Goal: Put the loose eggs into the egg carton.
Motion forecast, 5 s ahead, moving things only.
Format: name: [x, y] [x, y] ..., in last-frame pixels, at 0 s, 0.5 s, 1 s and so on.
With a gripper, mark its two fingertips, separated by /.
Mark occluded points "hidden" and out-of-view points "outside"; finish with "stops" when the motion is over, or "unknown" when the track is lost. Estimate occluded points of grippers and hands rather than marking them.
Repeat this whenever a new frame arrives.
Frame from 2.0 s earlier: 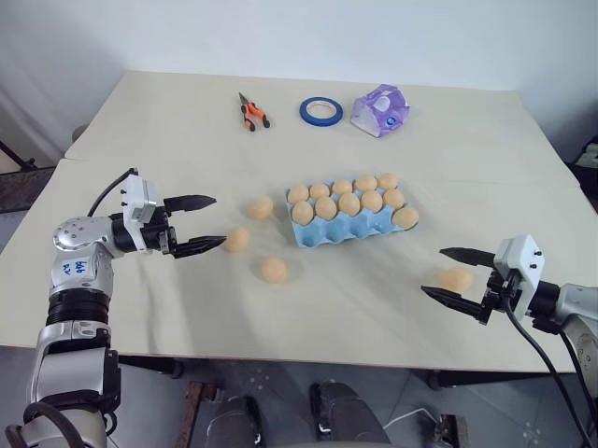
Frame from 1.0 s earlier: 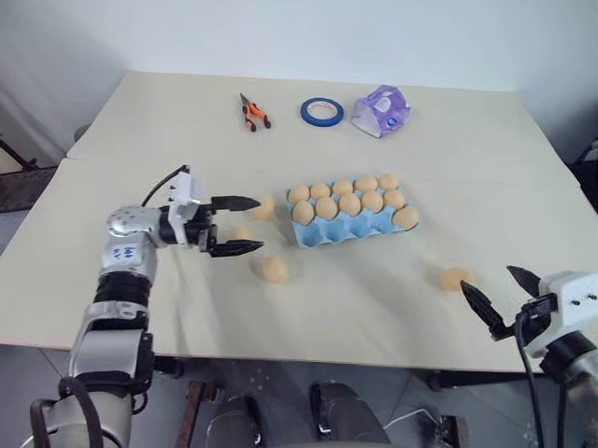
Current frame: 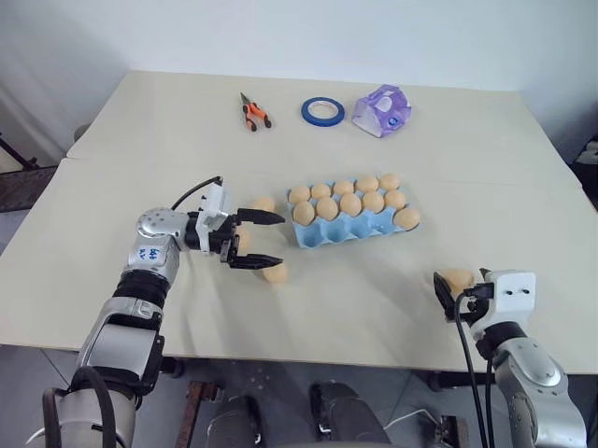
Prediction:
brown egg: [457, 280] [455, 278] [449, 234] [416, 219] [392, 218] [379, 217] [377, 219] [387, 221] [389, 221] stops
brown egg: [275, 271] [275, 271] [271, 270] [270, 270] [269, 271] [268, 272] [268, 272] [277, 272] [280, 270] [285, 270] [292, 273]
left gripper: [286, 220]/[284, 261] [282, 217]/[281, 258] [263, 215]/[263, 257] [241, 214]/[249, 255] [223, 212]/[236, 251] [194, 203]/[216, 238] [157, 232]/[192, 256] [185, 248]/[221, 272] [264, 243]/[299, 265] [287, 245]/[320, 266] [295, 258]/[313, 268]
right gripper: [480, 268]/[435, 272] [471, 275]/[435, 275] [463, 227]/[428, 236] [424, 207]/[396, 225] [397, 201]/[373, 225] [385, 198]/[366, 228] [399, 239]/[392, 280] [405, 243]/[404, 286] [406, 247]/[407, 290] [395, 259]/[397, 304] [400, 251]/[398, 294]

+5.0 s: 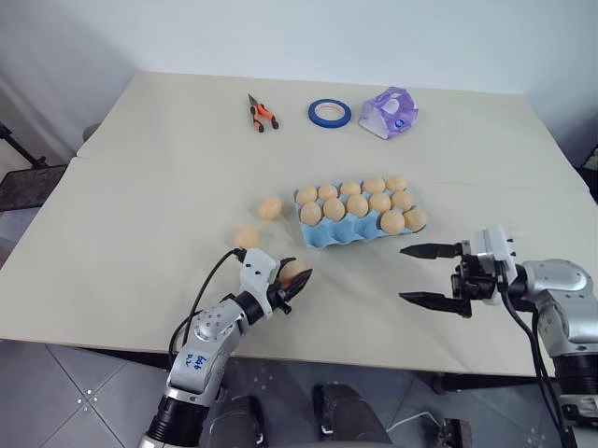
brown egg: [392, 221] [393, 222] [395, 222] [403, 225] [404, 225] [403, 225] [401, 225] [401, 225] [403, 226] stops
brown egg: [292, 273] [306, 250] [356, 223] [375, 205] [379, 227] [378, 227] [376, 228] [376, 228] [377, 229] stops
brown egg: [247, 238] [248, 239] [250, 238] [254, 236] [256, 237] [255, 237] [255, 237] [254, 237] [255, 237] [254, 234] [282, 230]
brown egg: [270, 208] [271, 208] [275, 208] [278, 207] [280, 207] stops
left gripper: [295, 258]/[313, 268] [310, 234]/[328, 246] [362, 209]/[377, 223] [377, 191]/[394, 204] [384, 197]/[406, 218] [333, 212]/[357, 231] [283, 226]/[309, 243] [249, 245]/[277, 259] [249, 229]/[277, 242] [253, 222]/[275, 232] [286, 218]/[306, 230]
right gripper: [400, 251]/[398, 294] [405, 241]/[398, 283] [405, 234]/[393, 276] [424, 235]/[406, 273] [434, 233]/[411, 272] [448, 235]/[426, 273] [462, 238]/[441, 274] [470, 239]/[451, 275] [470, 233]/[452, 269] stops

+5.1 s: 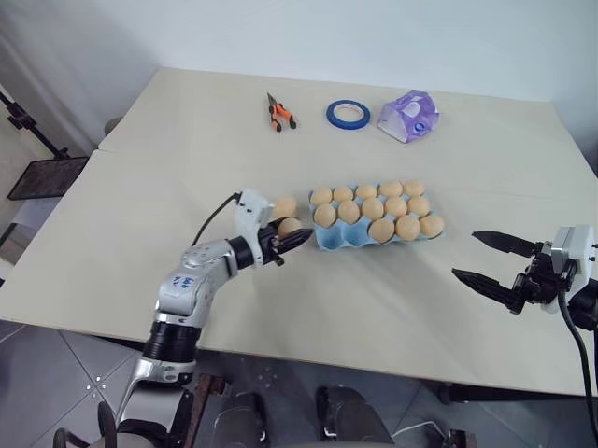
brown egg: [290, 230] [349, 201] [352, 205] [357, 211] [361, 220] [356, 234] stops
brown egg: [284, 207] [285, 208] hidden hidden hidden [285, 208] [283, 208] [285, 207] [286, 207] [284, 206] [288, 193]
left gripper: [294, 217]/[314, 230] [352, 188]/[377, 200] [362, 192]/[379, 209] [367, 197]/[382, 219] [375, 199]/[387, 221] [338, 171]/[358, 199] [222, 178]/[249, 197] [198, 227]/[224, 247] [239, 192]/[263, 211] [272, 191]/[292, 209] [285, 184]/[303, 198]
right gripper: [472, 233]/[451, 270] [476, 244]/[452, 278] [481, 241]/[456, 275] [480, 239]/[455, 273] [480, 244]/[454, 276] [480, 243]/[454, 276] [475, 239]/[451, 275] [469, 237]/[449, 273] [460, 241]/[440, 277] [458, 238]/[433, 273] [460, 239]/[433, 273]

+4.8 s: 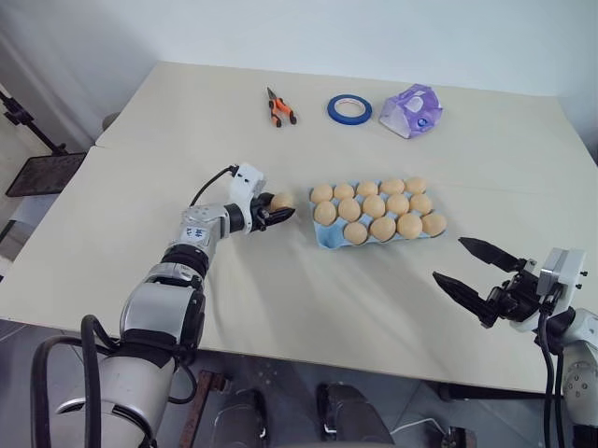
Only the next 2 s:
brown egg: [282, 203] [297, 176] [351, 199] [335, 222] [328, 233]
left gripper: [278, 195]/[296, 209] [295, 167]/[312, 182] [352, 188]/[362, 213] [336, 211]/[344, 237] [337, 174]/[345, 203]

